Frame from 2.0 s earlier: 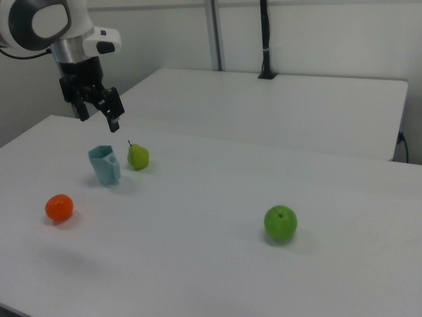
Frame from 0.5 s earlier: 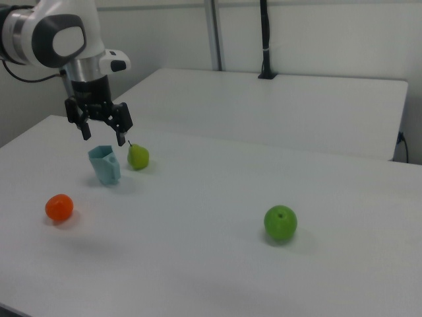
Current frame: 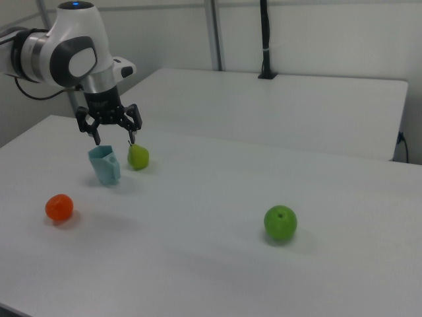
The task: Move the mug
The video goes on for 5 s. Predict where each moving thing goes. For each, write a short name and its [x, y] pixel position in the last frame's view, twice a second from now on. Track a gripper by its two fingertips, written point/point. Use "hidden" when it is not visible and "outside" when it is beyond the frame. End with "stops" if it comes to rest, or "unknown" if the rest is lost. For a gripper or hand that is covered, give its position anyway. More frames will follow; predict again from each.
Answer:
light blue mug: [105, 164] [105, 164] [105, 164] [105, 164] [105, 164] [105, 164] [105, 164] [105, 164] [105, 164] [105, 163] [100, 157]
gripper: [132, 142]/[100, 143] [129, 145]/[100, 140] [126, 148]/[99, 142] [127, 147]/[98, 143] [125, 151]/[95, 160] [127, 154]/[99, 163] [125, 159]/[104, 167] [123, 156]/[103, 165] [123, 160]/[107, 167] [120, 162]/[113, 166] [116, 162]/[109, 165]

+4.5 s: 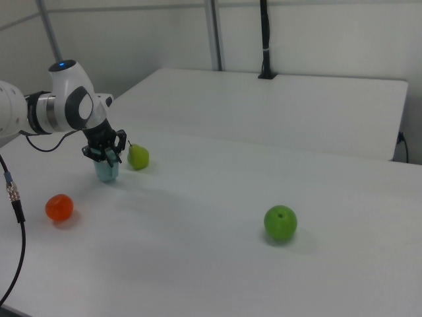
light blue mug: [105, 163] [100, 157] [96, 151] [94, 144] [101, 137] [118, 147] [131, 178] [144, 209] [150, 217] [155, 221] [155, 222]
gripper: [120, 162]/[113, 166] [116, 162]/[109, 165] [114, 155]/[107, 159] [104, 143]/[96, 146] [101, 137]/[93, 138] [113, 151]/[106, 151] [123, 187]/[117, 186] [132, 221]/[126, 219] [144, 229]/[139, 227] [145, 234]/[139, 232] [147, 236]/[137, 231]

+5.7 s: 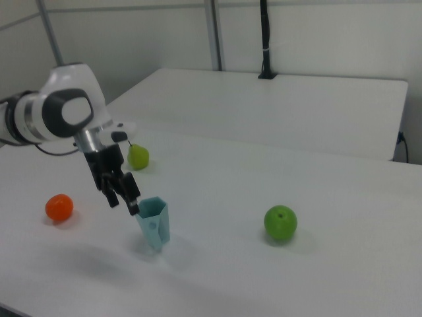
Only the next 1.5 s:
gripper: [136, 215]/[118, 208] [100, 150]/[82, 141] [89, 125]/[67, 116] [125, 114]/[96, 107]

